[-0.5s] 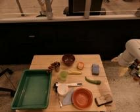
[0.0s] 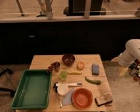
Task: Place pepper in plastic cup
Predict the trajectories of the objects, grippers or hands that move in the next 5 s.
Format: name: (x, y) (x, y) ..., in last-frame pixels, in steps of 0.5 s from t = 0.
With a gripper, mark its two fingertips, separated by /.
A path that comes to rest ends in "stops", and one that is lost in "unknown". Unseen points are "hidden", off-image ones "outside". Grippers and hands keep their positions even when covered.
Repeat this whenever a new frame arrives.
robot's right gripper: (120, 75)/(112, 61) (120, 75)/(112, 61) (120, 75)/(112, 61) (120, 75)/(112, 61) (115, 77)/(108, 63) (110, 77)/(104, 63) (105, 77)/(100, 64) (101, 78)/(97, 65) (99, 79)/(94, 66) (96, 81)/(92, 68) (96, 82)/(91, 70)

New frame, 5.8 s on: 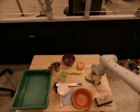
green chili pepper: (93, 81) (93, 81) (93, 81) (93, 81) (93, 81) (93, 81) (93, 81) (93, 81) (93, 81) (91, 81) (90, 81)
robot's right gripper: (95, 83)/(92, 71) (97, 82)/(93, 69) (97, 84)/(94, 70) (97, 86)/(93, 73) (97, 88)/(94, 75) (98, 88)/(95, 75) (97, 89)/(94, 76) (96, 88)/(94, 76) (96, 88)/(94, 77) (96, 87)/(94, 77) (96, 86)/(94, 78)

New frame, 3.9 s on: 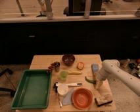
green chili pepper: (93, 81) (92, 81) (90, 81) (89, 81) (87, 80) (86, 80) (84, 80) (83, 79) (81, 79) (80, 79) (79, 78)
robot's right gripper: (96, 88)/(94, 76) (96, 87)/(94, 77) (96, 86)/(94, 78) (96, 83)/(95, 81) (95, 83)/(95, 81) (94, 83)/(94, 81) (93, 82)/(93, 81) (92, 85)/(90, 78) (89, 82)/(88, 79) (86, 79)/(86, 78) (82, 79)/(82, 78)

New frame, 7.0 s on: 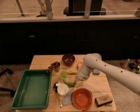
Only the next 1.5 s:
green chili pepper: (71, 84) (69, 80) (64, 78) (60, 76)
robot's right gripper: (75, 85)/(74, 84) (73, 81)/(73, 80) (68, 80)/(68, 78) (64, 77)/(63, 76)

